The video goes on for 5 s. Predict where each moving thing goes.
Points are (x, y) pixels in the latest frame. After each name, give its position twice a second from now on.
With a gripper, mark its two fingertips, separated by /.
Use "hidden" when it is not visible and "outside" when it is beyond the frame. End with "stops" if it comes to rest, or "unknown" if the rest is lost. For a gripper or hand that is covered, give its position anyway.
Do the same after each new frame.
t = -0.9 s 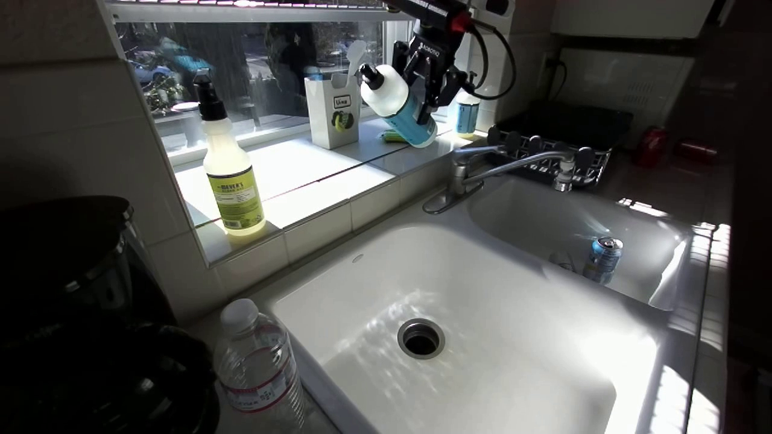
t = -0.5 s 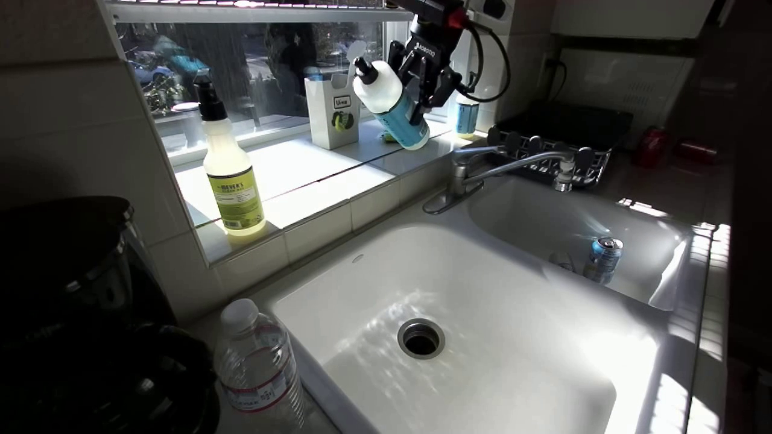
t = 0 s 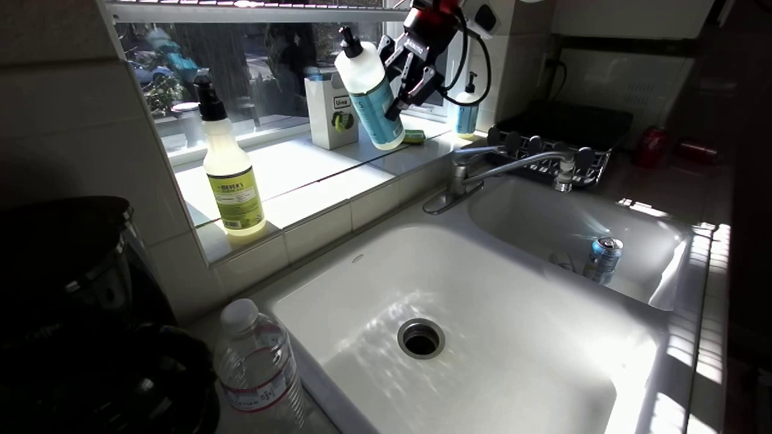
white dish soap bottle with blue label: (370, 94) (364, 106) (360, 113) (357, 120) (356, 131) (359, 139) (362, 139) (363, 139) (365, 140) (376, 151) (440, 282)
black robot gripper: (390, 116)/(373, 88) (378, 128)/(368, 102) (372, 136)/(366, 110) (367, 144)/(363, 118) (364, 152)/(361, 128) (364, 157)/(362, 134) (367, 157)/(364, 132) (374, 157)/(368, 130) (397, 162)/(383, 138) (435, 176)/(407, 161) (458, 173)/(412, 161)

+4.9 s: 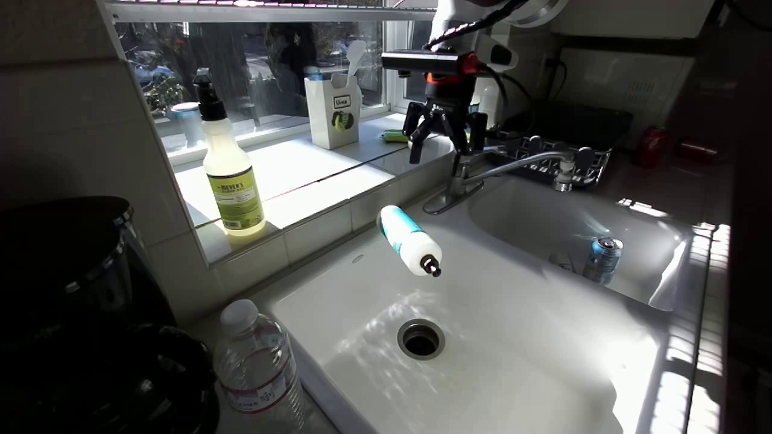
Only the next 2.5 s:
white dish soap bottle with blue label: (409, 240) (526, 399) (566, 432) (559, 431) stops
black robot gripper: (457, 175)/(414, 163) (460, 167)/(406, 156) (462, 146)/(401, 141) (458, 135)/(397, 133) stops

